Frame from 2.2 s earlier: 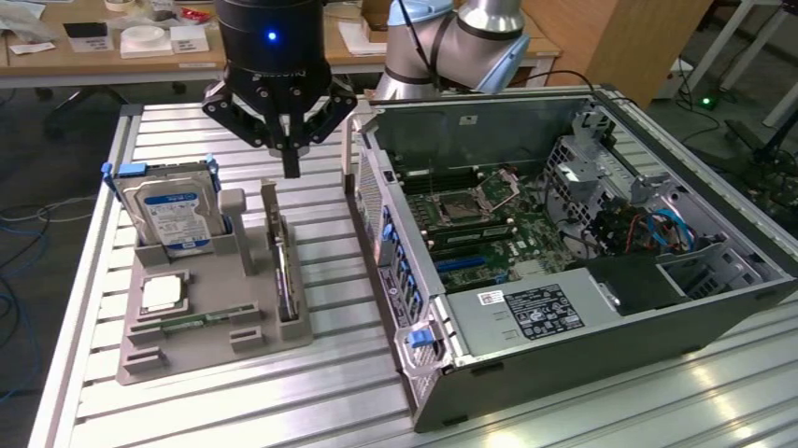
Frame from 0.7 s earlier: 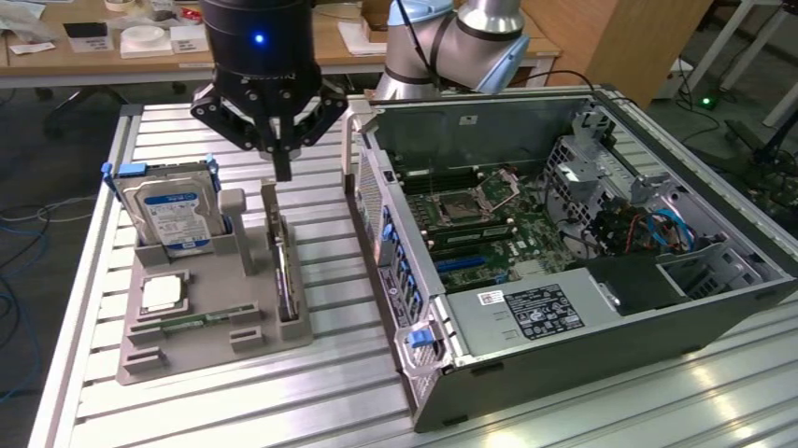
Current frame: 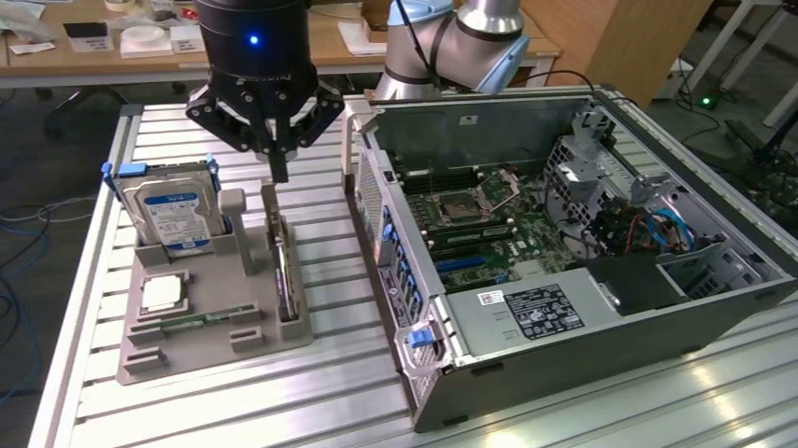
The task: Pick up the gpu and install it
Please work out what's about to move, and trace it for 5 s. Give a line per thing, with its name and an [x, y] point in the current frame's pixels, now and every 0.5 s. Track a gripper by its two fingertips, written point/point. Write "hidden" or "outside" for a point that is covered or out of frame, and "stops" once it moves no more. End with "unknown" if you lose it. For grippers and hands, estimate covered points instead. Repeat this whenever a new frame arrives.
gripper: [280, 177]/[279, 177] [279, 177]/[278, 177] [279, 177]/[278, 177] [279, 177]/[278, 177] [279, 177]/[278, 177] [286, 177]/[271, 178] [298, 175]/[259, 178] [303, 173]/[252, 178] [302, 173]/[252, 179] [300, 174]/[250, 182] [295, 176]/[245, 183]

